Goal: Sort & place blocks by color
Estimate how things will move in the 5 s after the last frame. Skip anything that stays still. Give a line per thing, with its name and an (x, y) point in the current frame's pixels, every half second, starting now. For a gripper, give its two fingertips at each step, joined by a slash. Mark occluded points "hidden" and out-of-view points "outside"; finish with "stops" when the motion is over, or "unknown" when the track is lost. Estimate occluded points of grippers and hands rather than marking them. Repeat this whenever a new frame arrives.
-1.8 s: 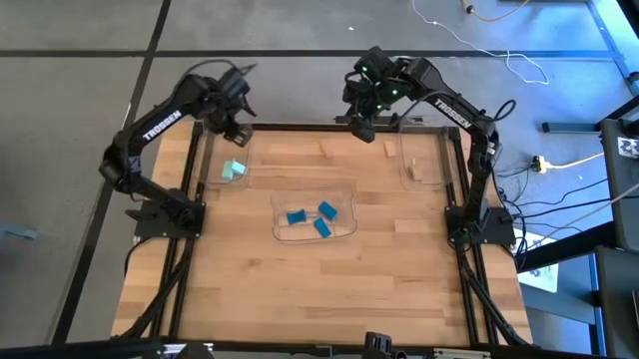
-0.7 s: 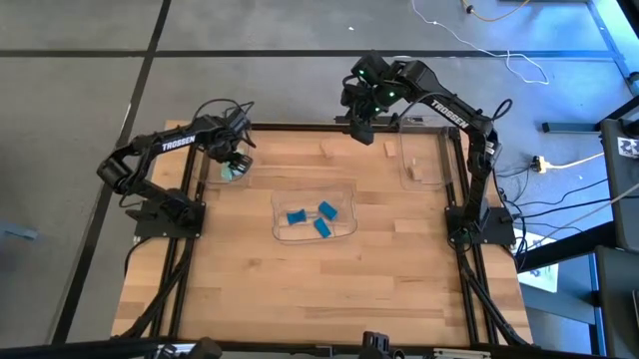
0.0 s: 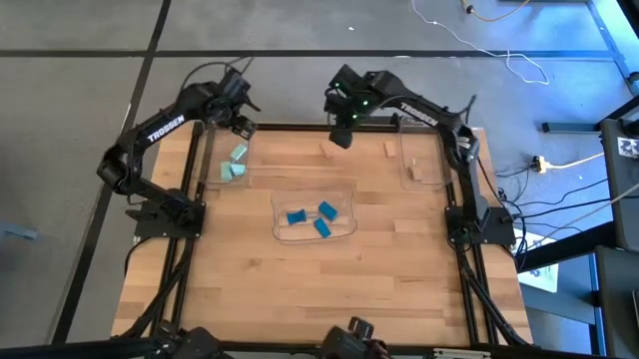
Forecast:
pink block: (326, 150) (326, 150) hidden hidden hidden hidden hidden hidden hidden hidden (418, 159)
robot's left gripper: (230, 120)/(240, 126) (232, 113)/(243, 120) (232, 113)/(243, 120) (232, 114)/(243, 120) (232, 114)/(243, 120) (236, 116)/(246, 123) (251, 126)/(258, 135) (262, 135)/(268, 145) (284, 146)/(285, 157) stops
robot's right gripper: (331, 139)/(336, 127) (325, 146)/(335, 139) (322, 158)/(332, 150) (320, 156)/(324, 152) (330, 157)/(334, 152) (349, 139)/(353, 133) (377, 121)/(384, 115) (415, 134)/(423, 130) (421, 160)/(428, 157) (420, 169)/(431, 164) (402, 143)/(413, 139)

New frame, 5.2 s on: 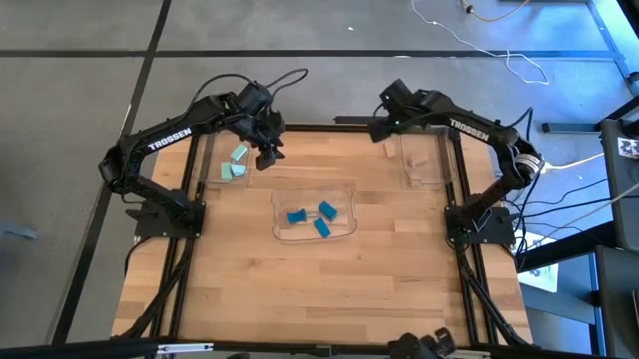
robot's right gripper: (383, 131)/(394, 127) (372, 138)/(382, 135) (378, 147)/(388, 144) (381, 148)/(391, 145) (381, 151)/(391, 148) (383, 153)/(391, 147) (383, 155)/(389, 147) (379, 159)/(384, 150) (372, 167)/(375, 158) (371, 159)/(379, 153) (372, 162)/(381, 157)

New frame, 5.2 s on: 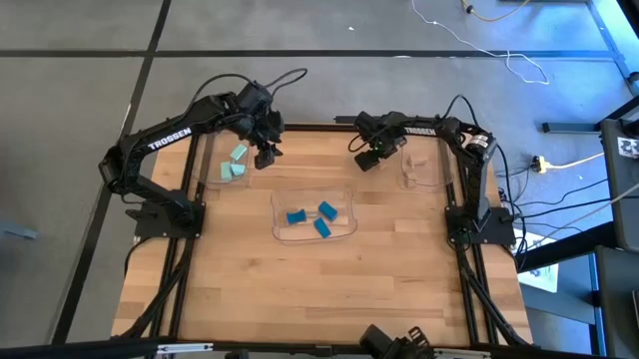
robot's left gripper: (281, 143)/(283, 154) (281, 143)/(282, 154) (280, 144)/(281, 155) (280, 144)/(281, 155) (281, 142)/(282, 154) (278, 137)/(280, 149) (277, 137)/(279, 145) (269, 140)/(269, 140) (245, 143)/(245, 143) (222, 142)/(222, 142) (215, 153)/(215, 153)
robot's right gripper: (376, 162)/(384, 157) (375, 155)/(380, 150) (391, 140)/(396, 134) (418, 143)/(425, 138) (423, 174)/(429, 170) (418, 178)/(427, 173) (411, 172)/(423, 165) (399, 146)/(399, 145) (393, 144)/(393, 144) (394, 149)/(394, 149) (404, 164)/(404, 164)

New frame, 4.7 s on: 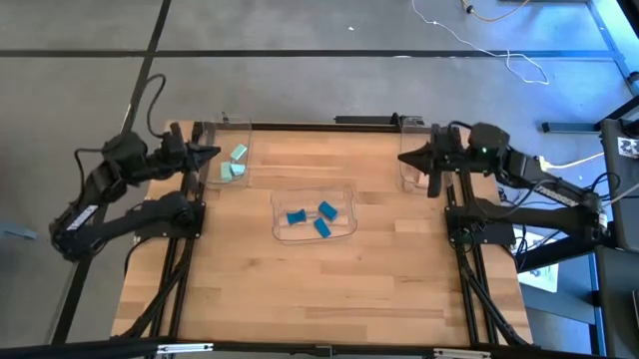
robot's left gripper: (222, 148)/(222, 148) (210, 156)/(210, 156) (215, 158)/(215, 158) (228, 154)/(228, 154) (239, 160)/(239, 160) (247, 165)/(247, 165) stops
robot's right gripper: (397, 157)/(397, 157) (412, 168)/(412, 168) (424, 174)/(424, 174) (413, 176)/(413, 176) (407, 180)/(407, 180) (404, 183)/(404, 183) stops

